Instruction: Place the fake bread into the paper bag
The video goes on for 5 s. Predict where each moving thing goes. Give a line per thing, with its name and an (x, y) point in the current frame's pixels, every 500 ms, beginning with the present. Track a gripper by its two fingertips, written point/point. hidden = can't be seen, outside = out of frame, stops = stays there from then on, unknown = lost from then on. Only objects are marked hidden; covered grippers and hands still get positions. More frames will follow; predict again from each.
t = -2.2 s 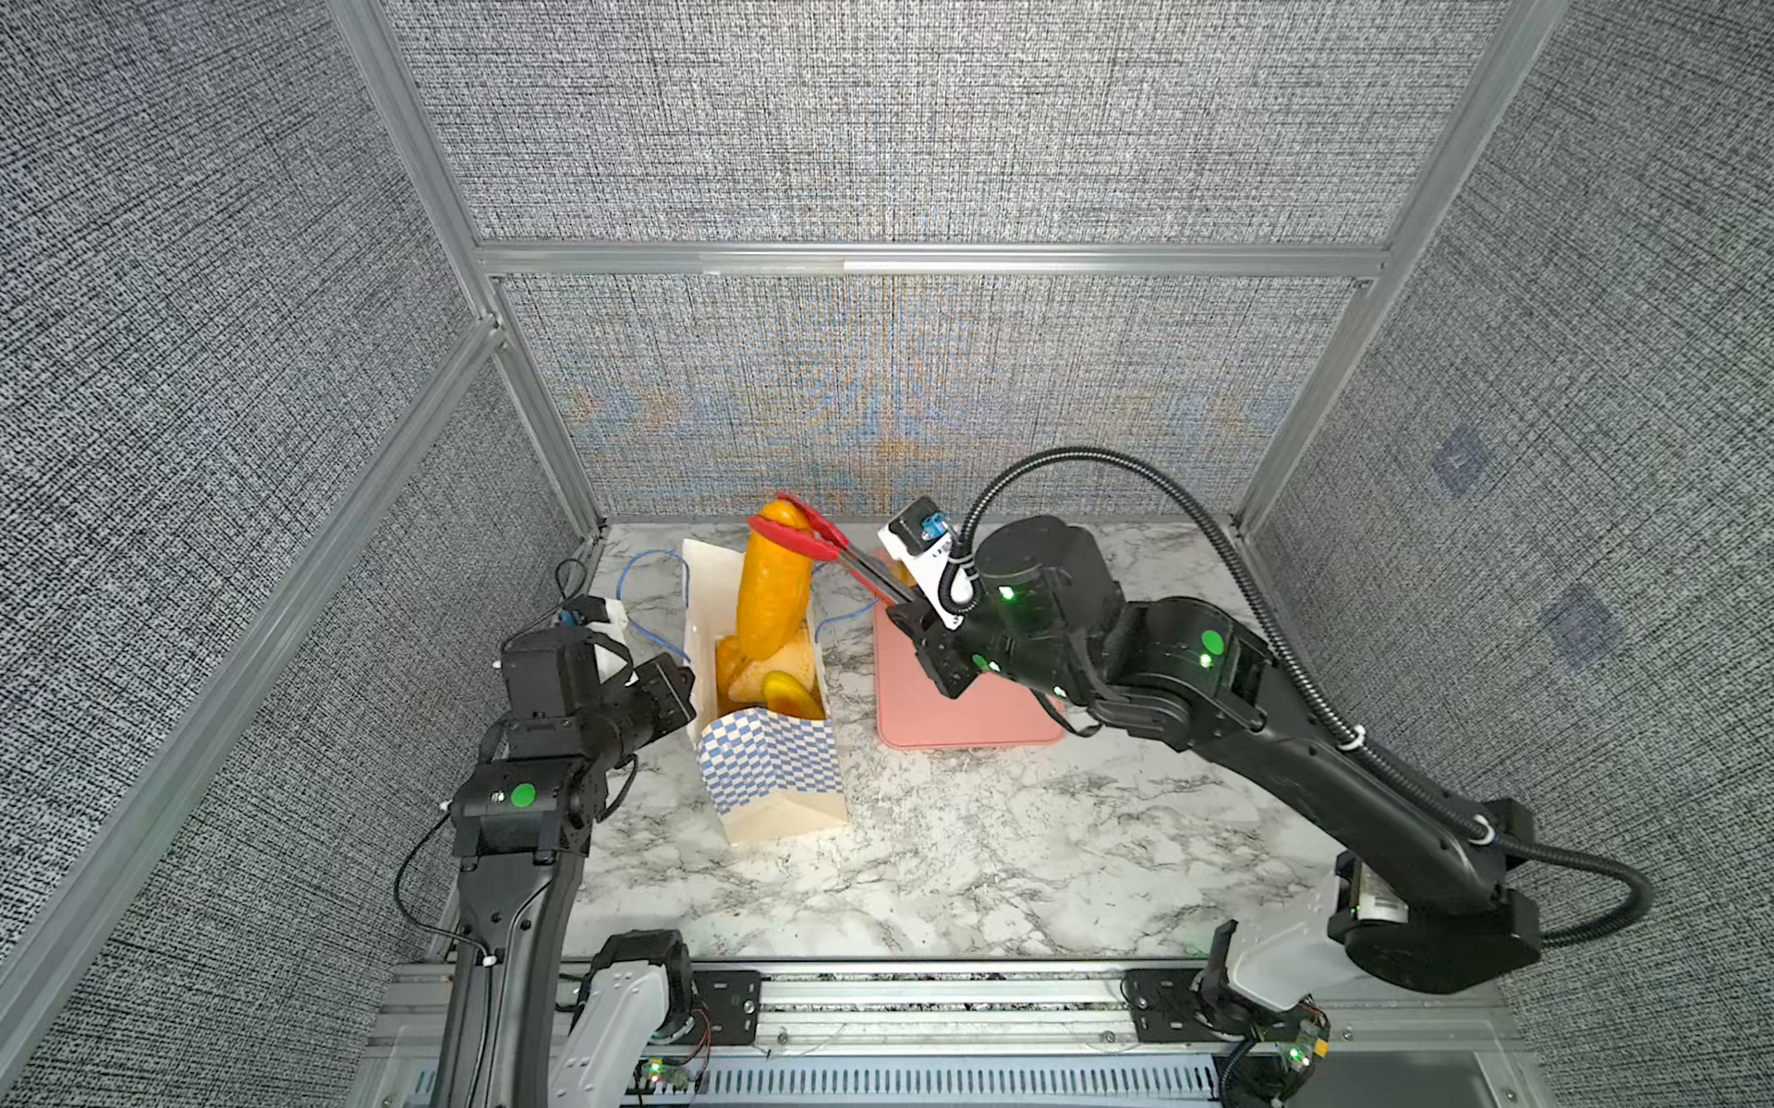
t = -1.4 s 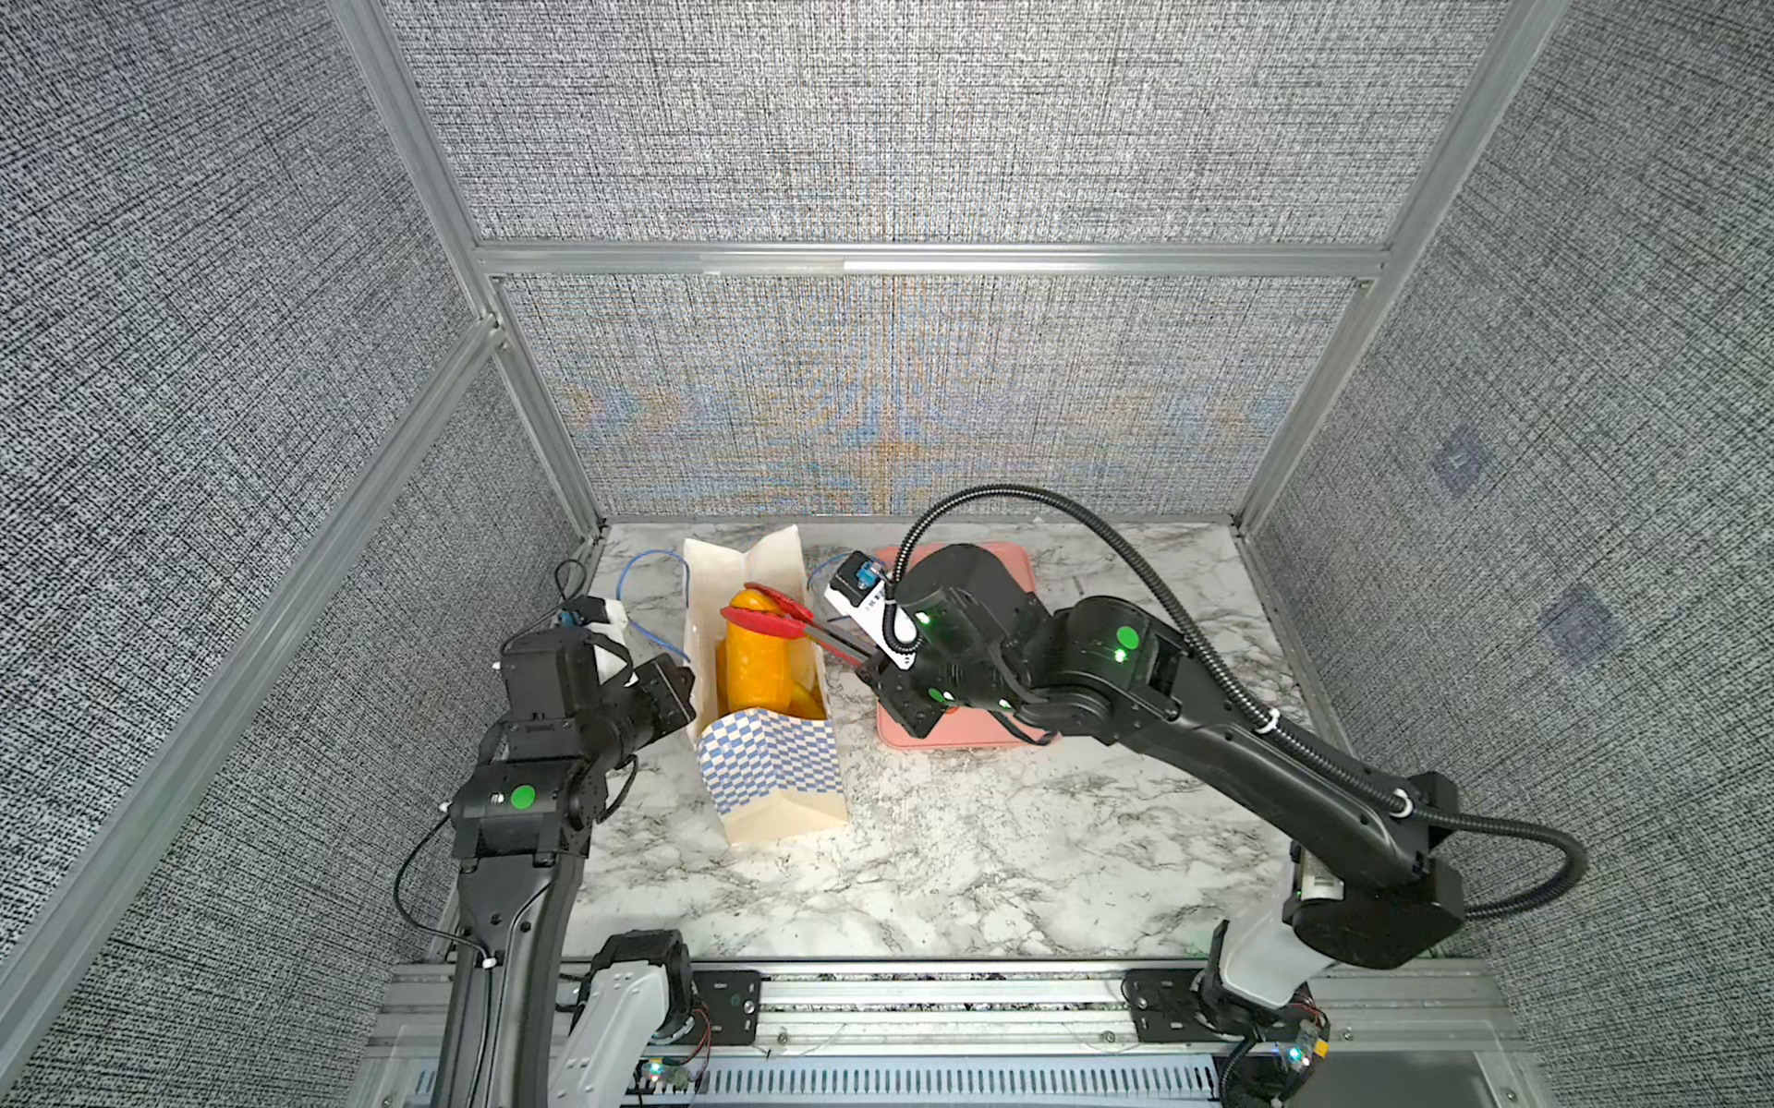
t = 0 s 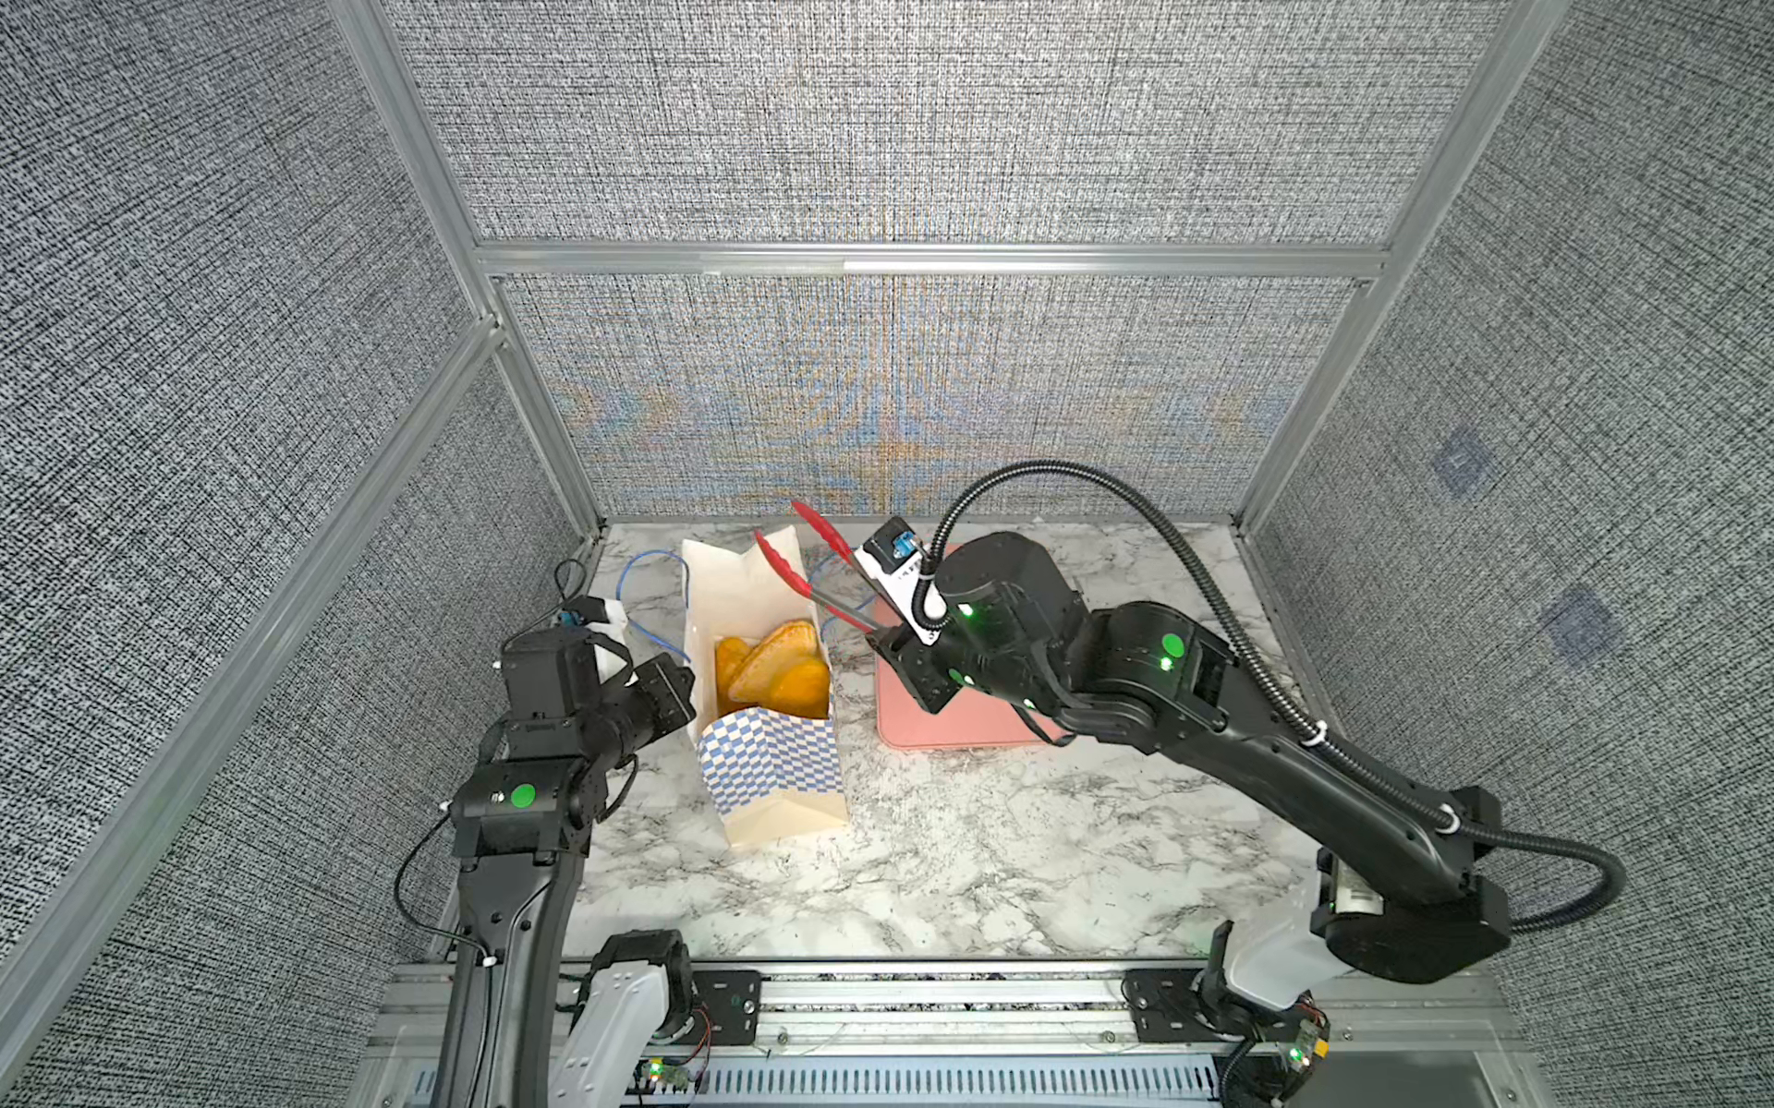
red tongs: (859, 596) (923, 560) (1001, 551) (981, 579) (951, 587) (931, 587) (925, 584) (921, 586) (920, 589) (930, 593) (952, 604)
robot's right gripper: (872, 634)/(903, 605) (929, 586)/(963, 567) (995, 583)/(1028, 576) (973, 604)/(1003, 599) (944, 609)/(972, 604) (929, 608)/(952, 603) (920, 601)/(944, 597) (919, 606)/(944, 601) (918, 606)/(941, 602) (934, 614)/(949, 611) (956, 624)/(970, 621)

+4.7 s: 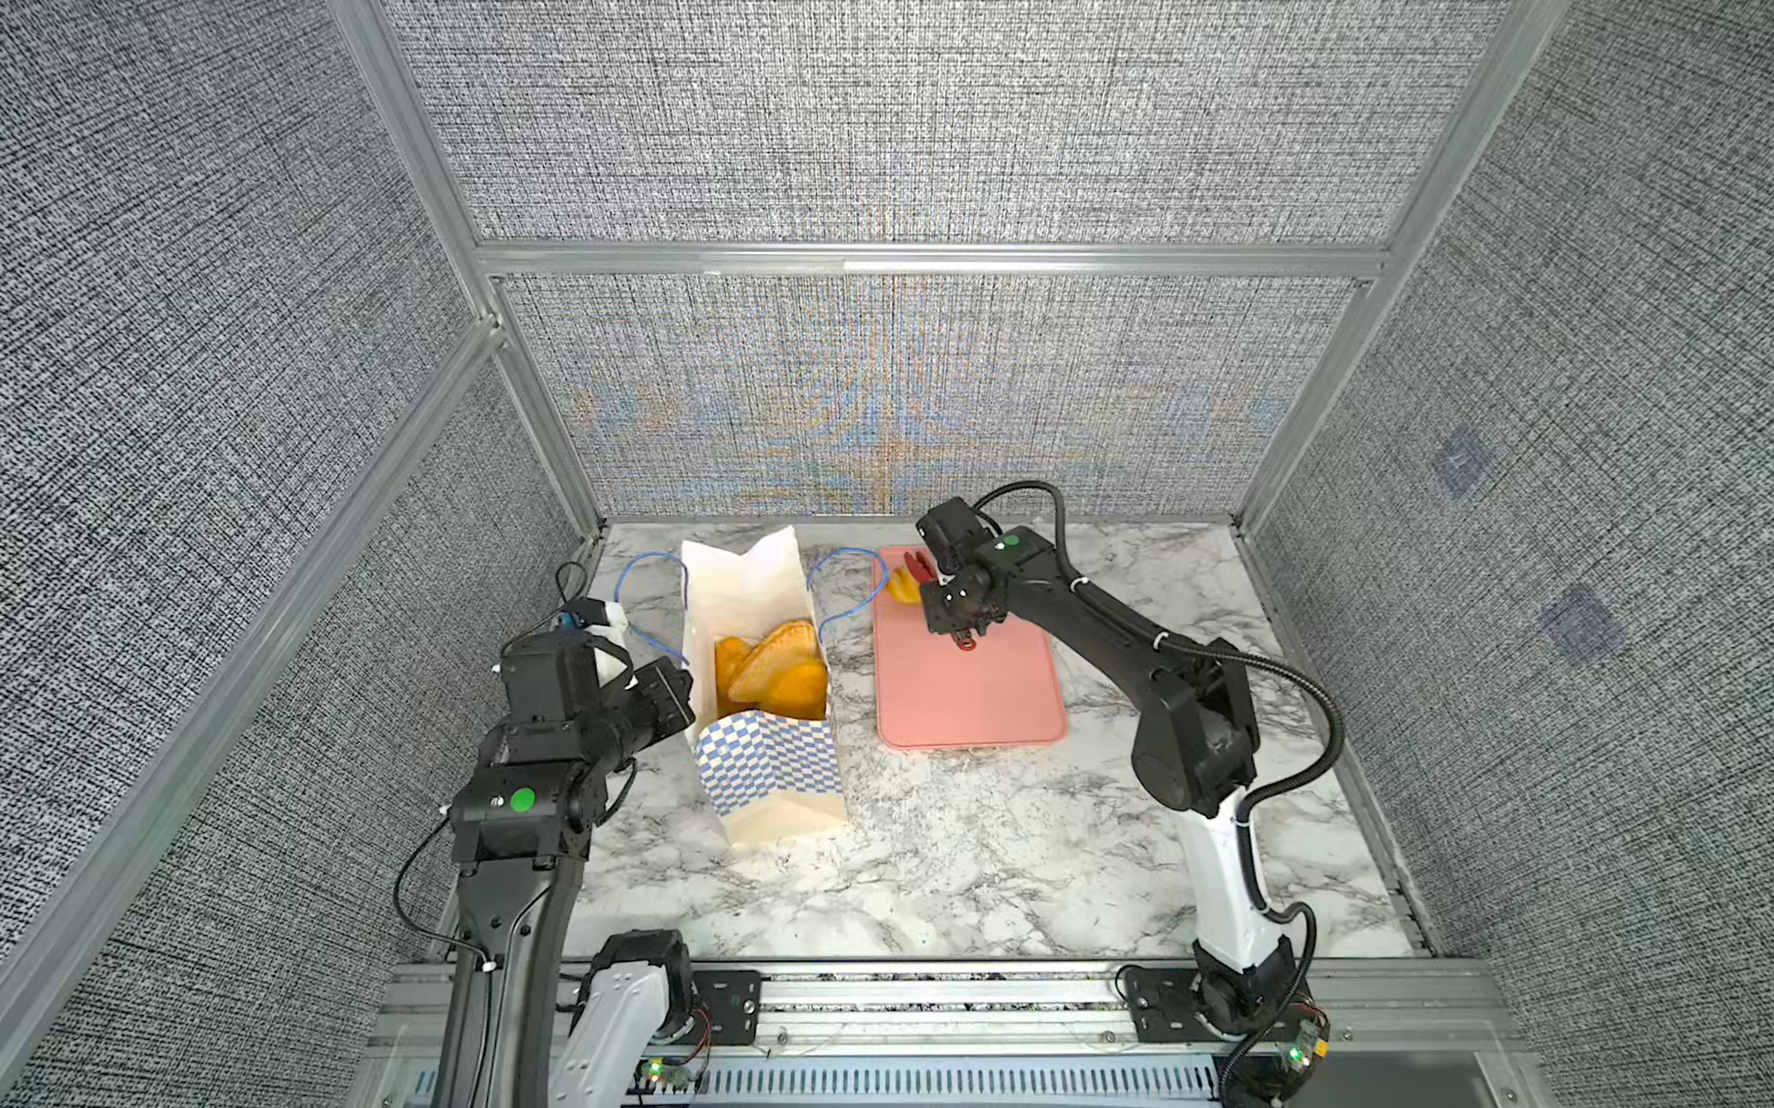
small yellow bread roll: (909, 584) (926, 590) (942, 580) (957, 570) (973, 540) (979, 488) (904, 457) (837, 514) (770, 570) (745, 629) (744, 660)
red tongs: (937, 596) (962, 609) (984, 604) (1007, 598) (1031, 576) (1042, 532) (981, 510) (918, 555) (854, 600) (825, 648) (827, 668)
robot's right gripper: (942, 616)/(956, 613) (965, 629)/(979, 627) (989, 642)/(1005, 640) (1011, 633)/(1027, 631) (1031, 608)/(1048, 606) (1042, 571)/(1060, 569) (993, 556)/(1010, 550) (900, 577)/(917, 566) (863, 624)/(879, 611) (853, 686)/(866, 672) (851, 707)/(876, 681)

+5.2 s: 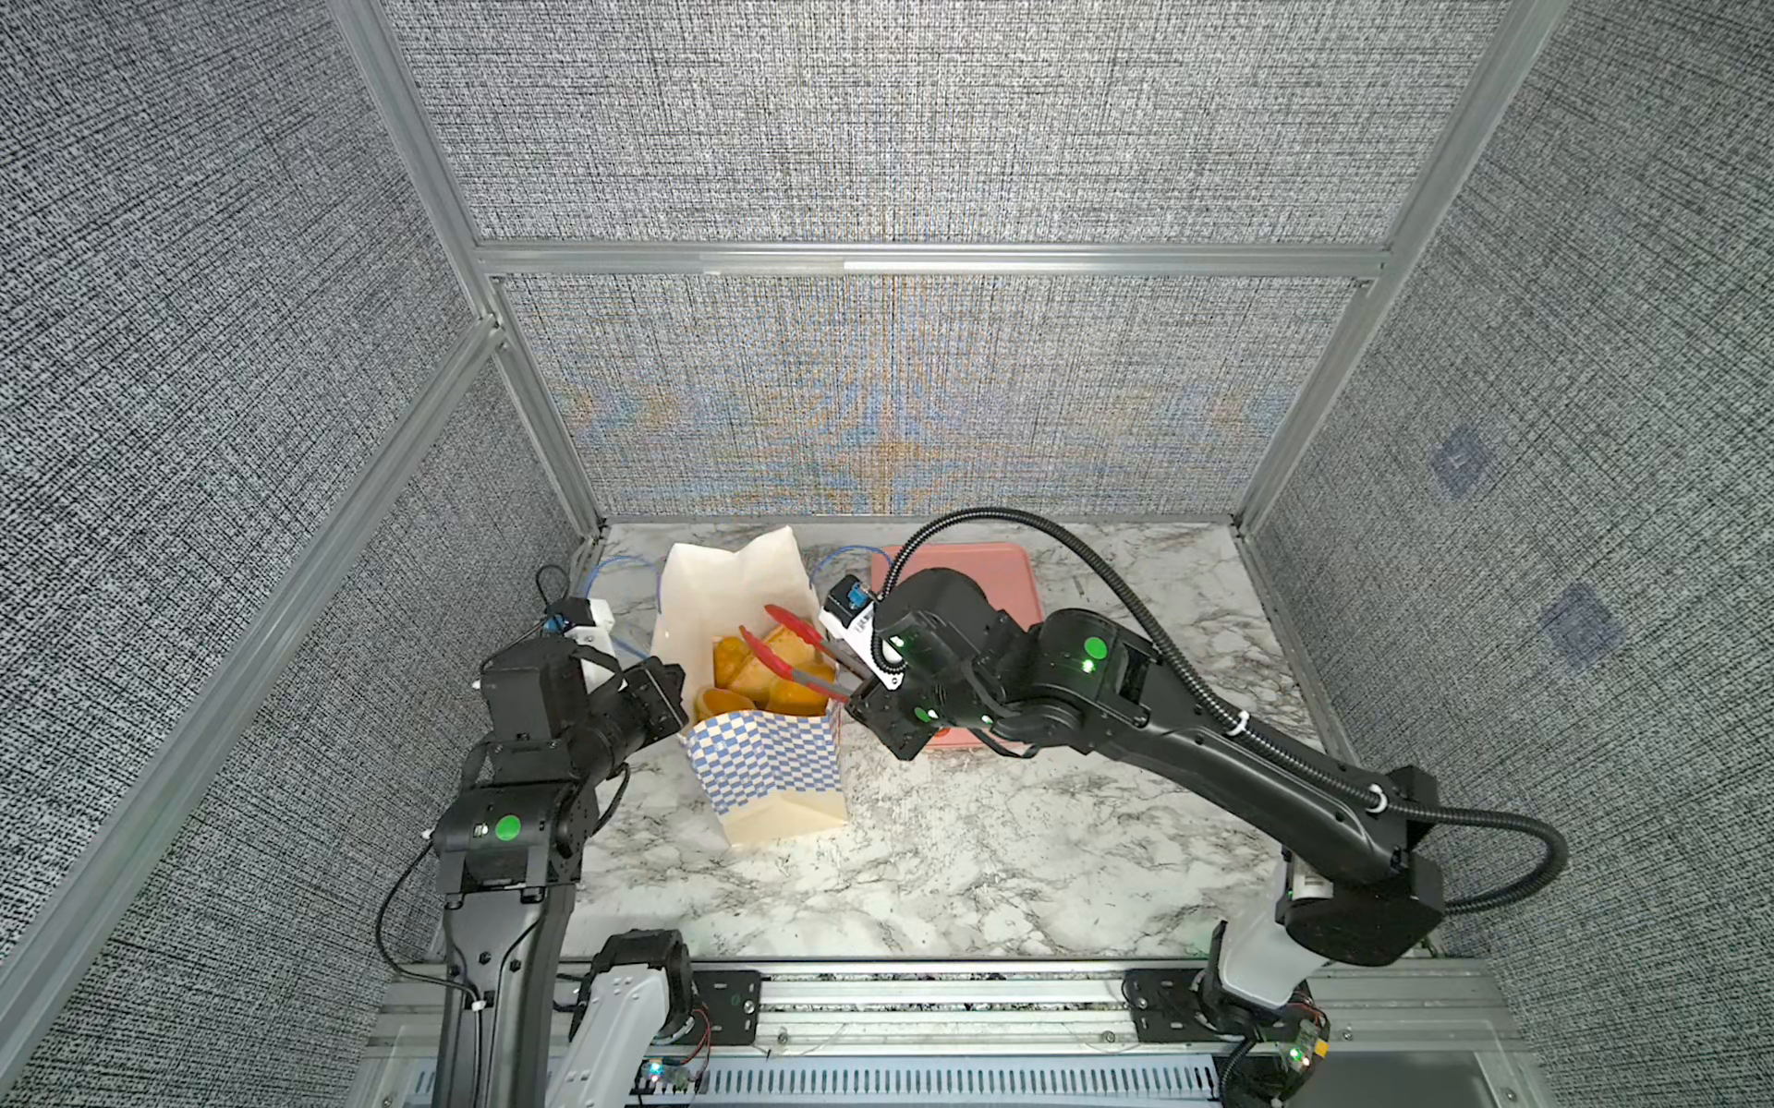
red tongs: (829, 668) (893, 617) (994, 546) (1100, 549) (1155, 621) (1143, 654) (1134, 677) (1125, 692) stops
robot's left gripper: (678, 672)/(681, 670) (645, 670)/(691, 652) (583, 606)/(651, 583) (483, 584)/(543, 542) (519, 682)/(562, 635) (539, 693)/(585, 649) (583, 721)/(629, 684) (587, 722)/(637, 691) (593, 685)/(646, 660) (620, 687)/(687, 670) (631, 687)/(699, 673)
robot's right gripper: (850, 706)/(875, 679) (859, 676)/(884, 652) (964, 589)/(993, 573) (1101, 577)/(1131, 576) (1143, 639)/(1169, 644) (1130, 674)/(1154, 677) (1117, 707)/(1157, 712) (1113, 698)/(1181, 707) (1127, 674)/(1196, 681) (1119, 677)/(1187, 678) (1103, 685)/(1169, 680)

